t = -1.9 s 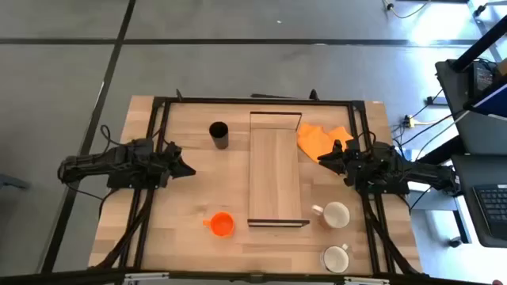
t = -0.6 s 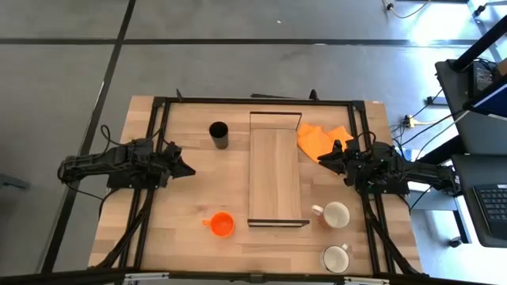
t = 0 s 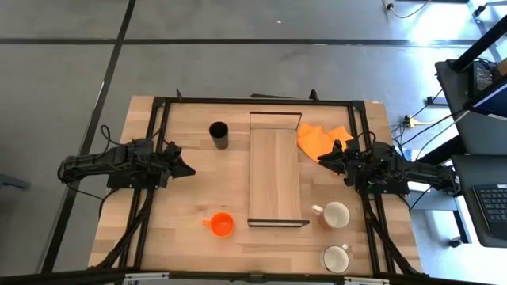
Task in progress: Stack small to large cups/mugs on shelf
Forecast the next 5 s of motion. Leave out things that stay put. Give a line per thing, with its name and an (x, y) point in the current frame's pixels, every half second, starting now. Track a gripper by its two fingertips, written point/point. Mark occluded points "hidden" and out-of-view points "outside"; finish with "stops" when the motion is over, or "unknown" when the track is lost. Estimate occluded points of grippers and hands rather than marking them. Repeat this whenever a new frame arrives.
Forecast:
robot's right gripper: (319, 162)/(318, 158) (319, 162)/(318, 158) (319, 162)/(318, 158) (319, 162)/(318, 158) (319, 162)/(318, 158) (329, 155)/(327, 150) (358, 160)/(355, 153) (331, 150)/(329, 146) (332, 144)/(328, 141) (331, 144)/(327, 141) (331, 139)/(328, 136)

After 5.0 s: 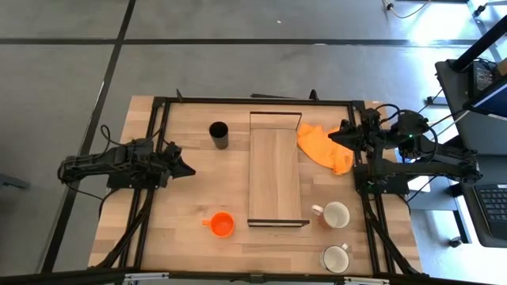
robot's left gripper: (196, 173)/(196, 174) (196, 173)/(196, 174) (196, 173)/(196, 174) (196, 173)/(196, 174) (196, 173)/(196, 174) (197, 169)/(197, 170) (198, 153)/(198, 154) (196, 141)/(197, 141) (194, 135)/(195, 135) (195, 138)/(195, 138) (201, 132)/(202, 133)
robot's right gripper: (331, 139)/(328, 136) (329, 141)/(326, 138) (323, 143)/(320, 140) (321, 136)/(319, 133) (322, 125)/(321, 123) (324, 111)/(325, 109) stops

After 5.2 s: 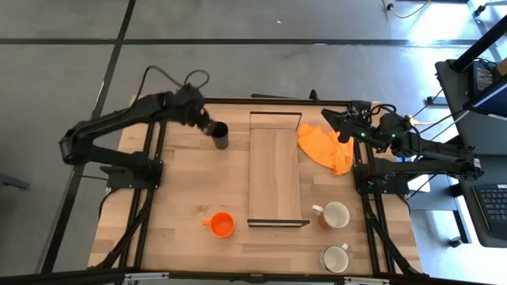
black cup: (219, 135) (219, 135) (219, 135) (220, 135) (221, 136) (226, 136) (243, 124) (264, 126) (268, 127) (273, 128) (276, 129)
robot's left gripper: (209, 119)/(212, 121) (207, 121)/(212, 124) (209, 125)/(214, 128) (211, 126)/(215, 129) (214, 126)/(215, 127) (217, 129)/(217, 129) (236, 112)/(236, 112) (260, 114)/(260, 114) (263, 113)/(263, 113) (267, 117)/(267, 117) (269, 116)/(269, 116)
robot's right gripper: (321, 112)/(322, 110) (320, 113)/(322, 111) (320, 113)/(322, 111) (320, 114)/(321, 112) (320, 114)/(321, 112) (329, 105)/(331, 104) (339, 103)/(341, 103) (339, 103)/(341, 103) (338, 104)/(341, 104) (337, 106)/(338, 106) (334, 108)/(336, 108)

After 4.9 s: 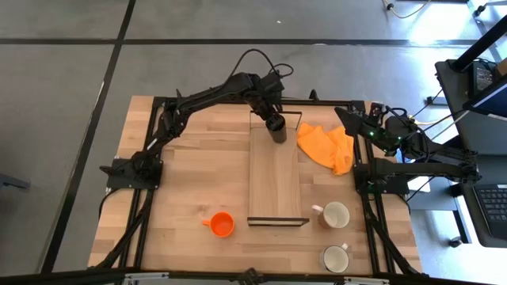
robot's left gripper: (270, 116)/(270, 116) (267, 115)/(268, 115) (268, 113)/(269, 114) (267, 110)/(268, 111) (276, 131)/(277, 133) (272, 140)/(273, 142) (276, 137)/(277, 139) (276, 135)/(277, 137) (276, 134)/(277, 136) (282, 150)/(283, 152) (280, 145)/(281, 147)
robot's right gripper: (334, 108)/(336, 108) (334, 109)/(336, 108) (334, 109)/(336, 109) (326, 125)/(327, 124) (315, 146)/(317, 145) (321, 124)/(322, 123) (324, 119)/(325, 118) (324, 119)/(325, 118) (324, 119)/(325, 118) (330, 146)/(331, 146) (346, 179)/(347, 178)

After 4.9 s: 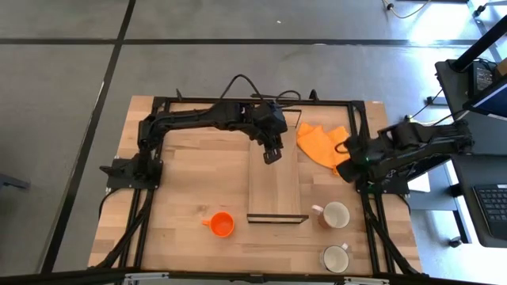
red and white mug: (333, 215) (333, 215) (333, 215) (333, 215) (333, 215) (333, 215) (333, 215) (332, 215) (333, 213) (333, 209) (328, 197)
robot's right gripper: (344, 174)/(345, 173) (347, 194)/(348, 194) (351, 206)/(353, 205) (347, 209)/(353, 208) (344, 211)/(352, 210) (344, 218)/(353, 217) (345, 216)/(354, 216) (348, 215)/(350, 215) (349, 210)/(351, 210) (348, 209)/(350, 208) (343, 195)/(344, 195)

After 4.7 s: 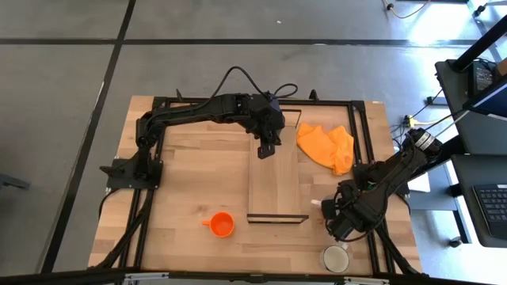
red and white mug: (333, 207) (325, 190) (316, 172) (299, 158) (284, 152) (276, 150) stops
robot's left gripper: (280, 142)/(280, 144) (280, 142)/(280, 144) (278, 141)/(278, 143) (274, 128)/(275, 130) (266, 127)/(266, 129) (245, 124)/(245, 126) (242, 125)/(243, 127) (242, 125)/(243, 127) (242, 124)/(243, 126) (239, 131)/(240, 132) (242, 133)/(243, 135)
robot's right gripper: (347, 204)/(348, 204) (339, 188)/(341, 188) (328, 167)/(329, 167) (311, 150)/(312, 149) (294, 140)/(295, 139) (285, 140)/(286, 140) (284, 140)/(285, 139) (284, 138)/(285, 137) (283, 138)/(286, 135) (282, 136)/(284, 134) (279, 130)/(282, 128)

